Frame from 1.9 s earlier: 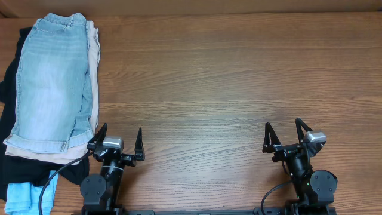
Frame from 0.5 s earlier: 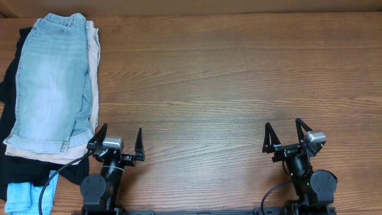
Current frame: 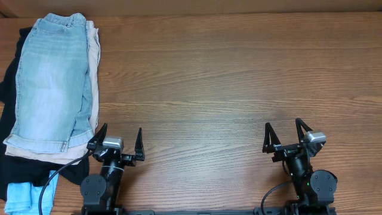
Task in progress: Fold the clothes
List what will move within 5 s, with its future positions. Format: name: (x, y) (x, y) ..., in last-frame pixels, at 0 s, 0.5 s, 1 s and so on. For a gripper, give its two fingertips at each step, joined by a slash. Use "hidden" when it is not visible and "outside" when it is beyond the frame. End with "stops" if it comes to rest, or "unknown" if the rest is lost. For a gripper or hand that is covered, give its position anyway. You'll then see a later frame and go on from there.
robot's left gripper: (108, 124)/(140, 128) (108, 124)/(140, 128) (108, 124)/(139, 127) (97, 124)/(130, 123) (86, 106)/(123, 103) (92, 80)/(127, 81) (39, 72)/(71, 68) outside/(22, 60) (9, 83)/(34, 76) (28, 84)/(33, 83) (27, 81)/(34, 78)
robot's right gripper: (267, 123)/(296, 119) (267, 123)/(296, 119) (268, 123)/(297, 119) (272, 119)/(302, 113) (276, 80)/(309, 77) (256, 60)/(282, 63) (215, 80)/(238, 81) (186, 96)/(209, 90) (184, 98)/(208, 91) (185, 96)/(209, 90) (189, 89)/(213, 85)

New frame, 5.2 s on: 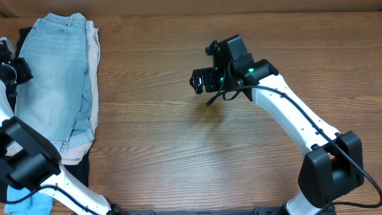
light blue denim shorts: (53, 85) (53, 85) (53, 85) (53, 85) (68, 86) (93, 87) (204, 93) (218, 97) stops
robot's left gripper: (29, 71)/(29, 71) (17, 80)/(38, 73) (16, 83)/(38, 78) (31, 86)/(32, 85) (52, 78)/(53, 78) (131, 64)/(131, 64) (222, 54)/(228, 56) (175, 72)/(203, 73) (160, 97)/(179, 90) (168, 100)/(180, 93) (175, 93)/(176, 93)
robot's right gripper: (192, 83)/(217, 79) (194, 90)/(220, 87) (195, 92)/(220, 89) (198, 95)/(222, 92) (222, 68)/(247, 69) (277, 59)/(305, 67) (288, 61)/(318, 71) (287, 64)/(317, 73) (278, 76)/(305, 85) (277, 74)/(305, 83) (277, 73)/(305, 82)

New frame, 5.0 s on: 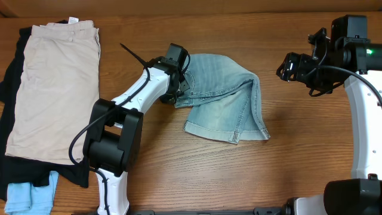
light blue denim shorts: (220, 98) (211, 93) (186, 79) (182, 78) (179, 76) (180, 73) (182, 69) (188, 66) (191, 78) (190, 89) (185, 72)
robot's left gripper: (175, 93)/(176, 93) (167, 42)/(167, 41) (163, 21)/(164, 21) (157, 18)/(158, 18) (153, 15)/(154, 15) (153, 13)/(154, 13) (148, 4)/(149, 3) outside (74, 25)/(75, 25) (114, 23)/(115, 23) (138, 26)/(138, 25)
robot's right gripper: (277, 73)/(305, 82) (268, 70)/(295, 77) (209, 71)/(238, 61) (210, 79)/(235, 71) (226, 106)/(249, 103) (238, 114)/(242, 114) (257, 92)/(257, 92) (325, 45)/(326, 45) (380, 93)/(381, 94) (322, 54)/(323, 54) (273, 40)/(273, 40)

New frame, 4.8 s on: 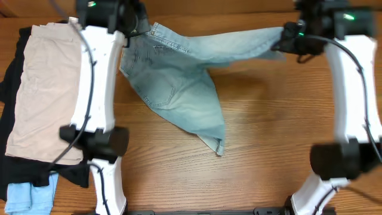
light blue denim shorts: (186, 73) (184, 70) (182, 68) (182, 67) (182, 67) (182, 67) (190, 64) (199, 60) (198, 64) stops
robot's left gripper: (131, 27)/(132, 27) (141, 18)/(142, 18) (123, 6)/outside (108, 26)/(143, 18) (110, 40)/(145, 32) stops
robot's right gripper: (285, 45)/(285, 45) (266, 35)/(267, 35) (253, 25)/(278, 31) (245, 58)/(269, 65) (215, 98)/(238, 99) (206, 133)/(228, 129) (222, 134)/(228, 133) (251, 97)/(252, 97) (221, 120)/(225, 118) (183, 132)/(204, 122) (224, 107)/(249, 114)

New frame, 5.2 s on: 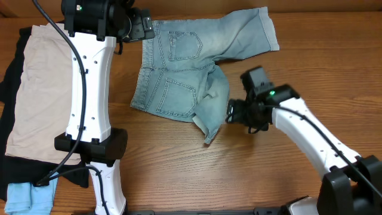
light blue denim shorts: (198, 67) (198, 67) (198, 67) (198, 67) (203, 71) (217, 79) (233, 83) (233, 83) (233, 83) (228, 85) (216, 91)
robot's left gripper: (110, 37)/(145, 30) (110, 37)/(145, 29) (110, 37)/(145, 30) (110, 37)/(145, 30) (110, 37)/(145, 30) (110, 37)/(145, 30) (133, 49)/(164, 45) (169, 83)/(196, 84) (155, 104)/(180, 105) (140, 111)/(167, 110) (117, 97)/(145, 93)
robot's right gripper: (227, 117)/(250, 123) (210, 122)/(228, 121) (206, 121)/(221, 122) (204, 127)/(216, 130) (227, 123)/(227, 123) (297, 101)/(297, 101) (295, 82)/(323, 96) (274, 83)/(301, 94) (268, 85)/(294, 95) (264, 85)/(291, 95) (267, 81)/(290, 90)

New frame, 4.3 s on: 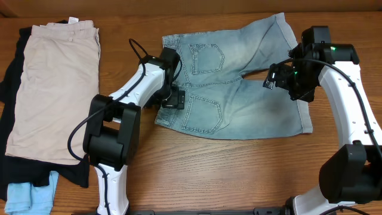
light blue denim shorts: (233, 83) (221, 89) (209, 94) (204, 97) (204, 97) (205, 97) (206, 97) (207, 97) (207, 96) (207, 82) (207, 86)
robot's left gripper: (150, 107)/(176, 108) (116, 117)/(143, 112) (112, 84)/(144, 71) (103, 134)/(122, 106) (120, 139)/(128, 118) (126, 139)/(133, 127) (132, 133)/(133, 132) (133, 133)/(133, 132) (133, 132)/(133, 132) (129, 115)/(129, 115) (122, 106)/(123, 106)
robot's right gripper: (264, 85)/(291, 95) (265, 83)/(289, 91) (283, 87)/(307, 99) (287, 114)/(316, 133) (267, 127)/(293, 144) (267, 127)/(290, 140) (266, 141)/(277, 149) (261, 153)/(270, 162) (260, 149)/(267, 155) (280, 112)/(280, 112) (293, 112)/(293, 112)

